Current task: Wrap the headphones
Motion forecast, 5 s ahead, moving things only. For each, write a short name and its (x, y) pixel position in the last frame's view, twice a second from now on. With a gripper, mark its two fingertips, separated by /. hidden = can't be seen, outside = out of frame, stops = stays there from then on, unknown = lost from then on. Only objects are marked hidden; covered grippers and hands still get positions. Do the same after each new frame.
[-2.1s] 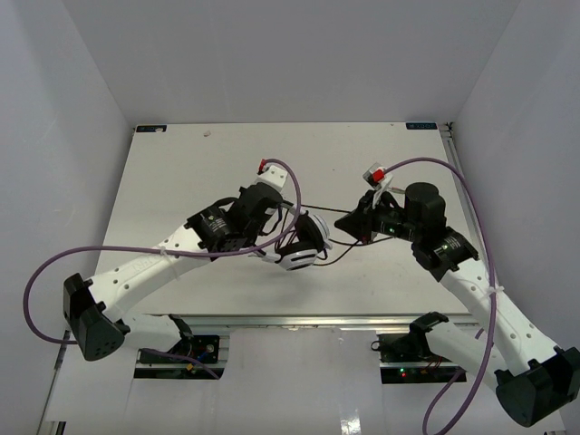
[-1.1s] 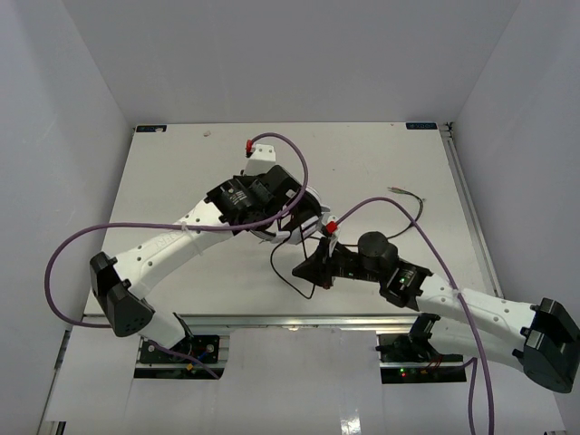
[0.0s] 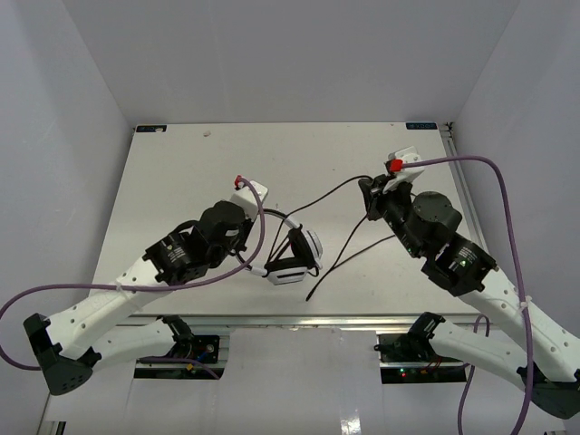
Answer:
white and black wired headphones: (283, 248) (283, 248) (288, 244) (298, 234) (296, 217) (288, 207) (278, 206) (272, 202) (269, 203) (266, 196) (261, 189)
robot's left gripper: (245, 221)/(245, 221) (242, 217)/(242, 217) (250, 224)/(250, 224) (259, 210)/(259, 210) (262, 204)/(262, 204) (245, 196)/(245, 196) (231, 202)/(231, 202) (226, 201)/(226, 201) (225, 202)/(225, 202) (221, 202)/(221, 202) (215, 196)/(215, 196)
robot's right gripper: (359, 180)/(359, 180) (374, 178)/(374, 178) (372, 163)/(372, 163) (343, 189)/(343, 189) (313, 235)/(313, 235) (296, 261)/(296, 261) (279, 268)/(279, 268) (270, 269)/(270, 269) (258, 276)/(258, 276) (264, 278)/(265, 277) (270, 286)/(271, 284)

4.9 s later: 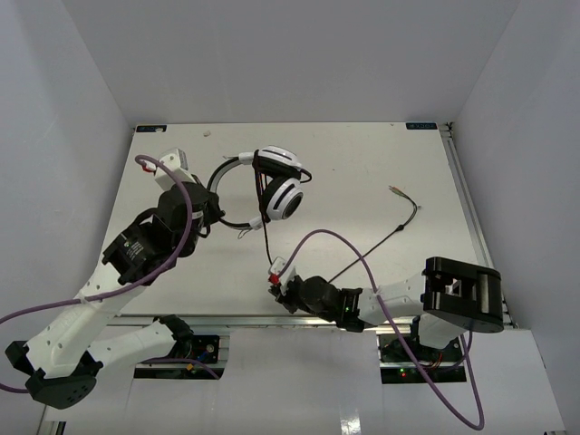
white and black wired headphones: (262, 188) (268, 209) (282, 237) (286, 245) (288, 239) (287, 233) (285, 226) (284, 216) (280, 206) (276, 203) (275, 206)
robot's left gripper: (215, 195)/(215, 195) (215, 202)/(215, 202) (255, 226)/(255, 226) (249, 216)/(249, 216) (246, 206)/(246, 206) (246, 203)/(246, 203) (239, 203)/(239, 203) (233, 207)/(233, 207) (231, 203)/(231, 203) stops
robot's right gripper: (269, 288)/(270, 286) (286, 266)/(286, 266) (304, 216)/(304, 216) (312, 216)/(312, 216) (309, 217)/(309, 217) (304, 224)/(304, 224) (293, 238)/(294, 238) (286, 259)/(287, 258) (285, 268)/(286, 266) (286, 270)/(288, 267) (285, 274)/(286, 272)

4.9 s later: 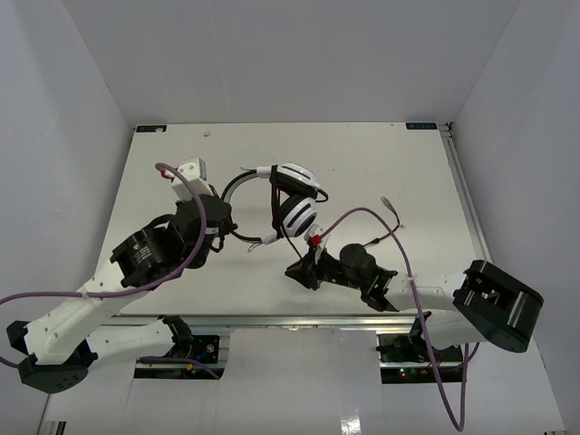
white and black wired headphones: (275, 204) (276, 211) (289, 252) (293, 260) (290, 238) (288, 225) (286, 221) (284, 224) (278, 221) (271, 209) (269, 208)
robot's left gripper: (228, 205)/(228, 205) (231, 208)/(231, 208) (255, 232)/(255, 232) (257, 230)/(257, 230) (249, 214)/(249, 214) (246, 211)/(246, 211) (241, 207)/(241, 207) (238, 215)/(238, 215) (232, 214)/(232, 214) (224, 208)/(224, 208) (223, 210)/(223, 210)
robot's right gripper: (285, 271)/(286, 269) (284, 279)/(286, 276) (304, 252)/(304, 252) (323, 187)/(323, 187) (324, 210)/(324, 210) (297, 250)/(298, 249) (288, 275)/(290, 274) (282, 273)/(286, 268) (280, 274)/(286, 266) (280, 289)/(285, 281) (278, 293)/(281, 288)

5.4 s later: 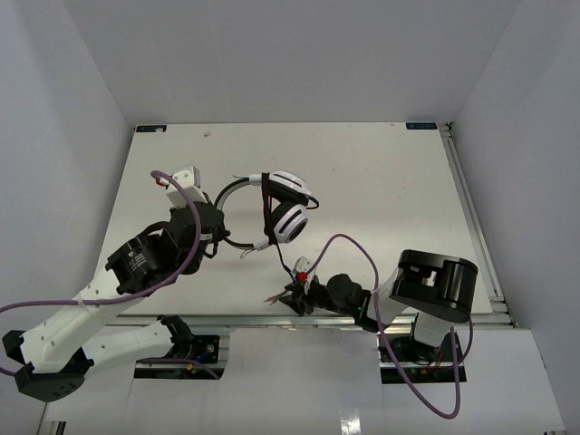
white and black wired headphones: (268, 210) (268, 210) (267, 209) (266, 208) (268, 213) (256, 203) (262, 201) (293, 260) (292, 255) (295, 248) (301, 237)
robot's left gripper: (221, 212)/(221, 212) (221, 212)/(221, 212) (221, 212)/(221, 212) (220, 212)/(220, 212) (221, 213)/(221, 213) (210, 206)/(210, 206) (212, 196)/(212, 196) (261, 224)/(261, 224) (268, 225)/(268, 225) (271, 209)/(271, 209) (283, 209)/(283, 209)
robot's right gripper: (278, 298)/(283, 287) (281, 307)/(285, 295) (281, 307)/(286, 294) (274, 300)/(278, 287) (268, 288)/(268, 288) (293, 275)/(293, 275) (296, 276)/(296, 276) (324, 221)/(324, 221) (333, 231)/(333, 231) (341, 230)/(341, 230) (346, 221)/(346, 221)

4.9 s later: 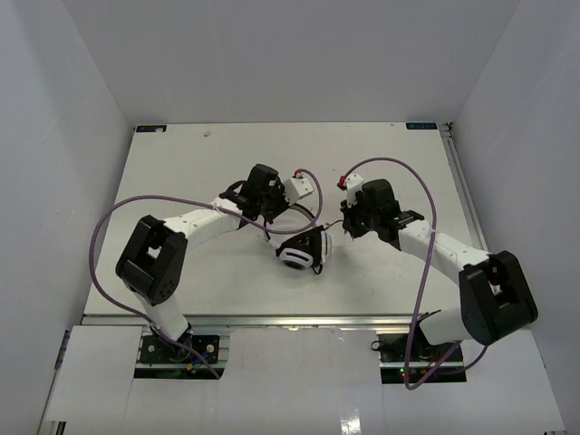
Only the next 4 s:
white and black wired headphones: (298, 240) (311, 222) (316, 209) stops
robot's left gripper: (281, 208)/(281, 208) (296, 197)/(296, 197) (295, 180)/(301, 190) (293, 171)/(308, 191) (293, 169)/(310, 188) (278, 144)/(303, 158) (269, 182)/(298, 191) (263, 228)/(289, 241) (259, 224)/(285, 237)
robot's right gripper: (345, 224)/(345, 224) (353, 205)/(353, 205) (359, 198)/(360, 198) (355, 199)/(363, 198) (357, 196)/(375, 193) (360, 186)/(385, 182) (339, 215)/(362, 205) (354, 229)/(380, 225) (356, 228)/(383, 224)

